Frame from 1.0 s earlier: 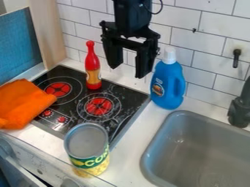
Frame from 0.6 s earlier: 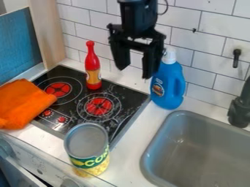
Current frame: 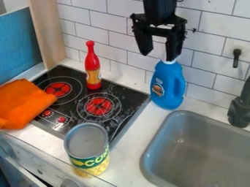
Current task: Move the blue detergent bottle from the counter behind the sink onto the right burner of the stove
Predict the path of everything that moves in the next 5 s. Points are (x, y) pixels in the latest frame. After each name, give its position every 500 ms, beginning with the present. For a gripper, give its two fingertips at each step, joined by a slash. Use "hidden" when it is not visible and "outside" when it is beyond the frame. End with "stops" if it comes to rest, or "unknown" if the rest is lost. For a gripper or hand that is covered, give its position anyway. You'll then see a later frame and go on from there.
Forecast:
blue detergent bottle: (168, 82) (168, 82) (168, 82) (168, 82) (166, 73) (156, 57) (128, 59) (109, 66) (101, 73) (97, 81) (94, 86)
black robot gripper: (147, 53)/(171, 59) (154, 55)/(177, 62) (157, 58)/(179, 65) (159, 60)/(176, 65) (158, 51)/(171, 55) (147, 33)/(161, 37) (123, 34)/(138, 39) (103, 41)/(117, 45) (94, 49)/(108, 53) (88, 57)/(101, 61) (82, 62)/(98, 66)

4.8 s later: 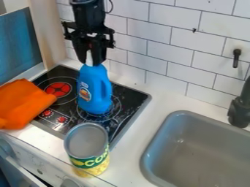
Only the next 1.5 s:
black robot gripper: (84, 62)/(97, 65) (78, 62)/(99, 67) (76, 46)/(101, 50) (63, 41)/(89, 46)

